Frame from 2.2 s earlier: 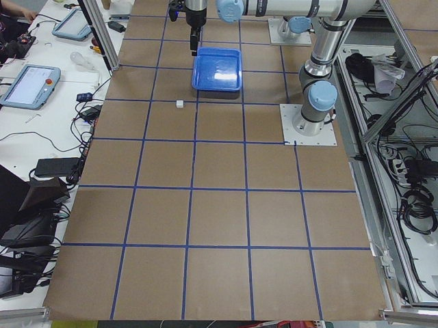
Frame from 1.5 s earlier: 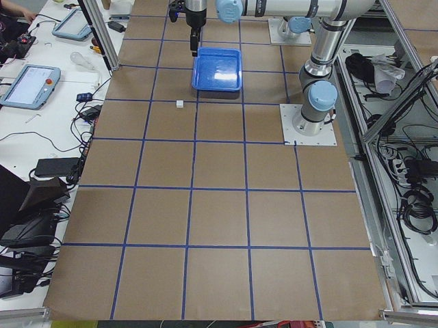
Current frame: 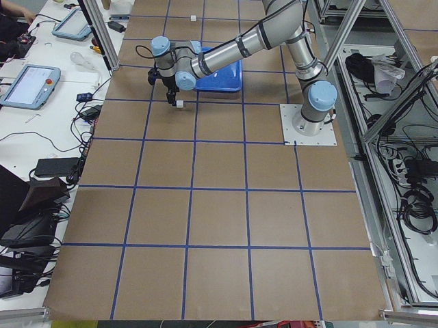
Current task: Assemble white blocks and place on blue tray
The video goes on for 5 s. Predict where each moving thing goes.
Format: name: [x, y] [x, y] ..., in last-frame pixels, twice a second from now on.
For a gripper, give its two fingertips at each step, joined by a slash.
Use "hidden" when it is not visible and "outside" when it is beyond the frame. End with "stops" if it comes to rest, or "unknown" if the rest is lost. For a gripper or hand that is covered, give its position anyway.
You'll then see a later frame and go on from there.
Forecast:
white block: [179, 104] [179, 104] [179, 103] [180, 101] [193, 89] [206, 76] [216, 67] stops
white block: [193, 18] [193, 18] [193, 18] [193, 18] [193, 18] [193, 18] [193, 18] [194, 17] hidden hidden [216, 45]
left gripper: [173, 106]/[172, 100] [177, 108]/[176, 102] [179, 109]/[178, 103] [180, 106]/[179, 101] [193, 93]/[192, 88] [206, 80]/[205, 75] [216, 69]/[216, 65] [217, 72]/[217, 67] [211, 70]/[210, 65] [203, 68]/[202, 63] [197, 67]/[197, 62]
right gripper: outside outside outside [188, 4]/[201, 6] [188, 8]/[201, 9] [189, 12]/[200, 13] [189, 15]/[200, 16] [191, 15]/[198, 16] outside outside [212, 43]/[220, 43]

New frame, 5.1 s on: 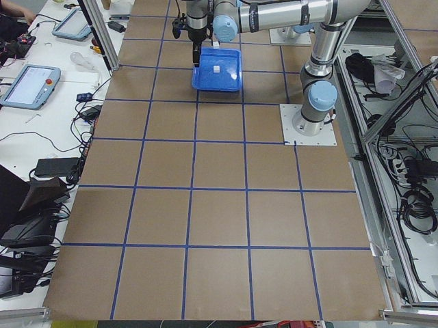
white block: [216, 45] [216, 53] [216, 57] [215, 61] [216, 62] stops
right gripper: [212, 43]/[220, 43] [213, 52]/[220, 52] [212, 56]/[220, 56] [212, 59]/[219, 59] [213, 61]/[220, 61] [214, 62]/[221, 62] [214, 63]/[220, 63] [213, 64]/[221, 64] [211, 64]/[223, 64] outside outside

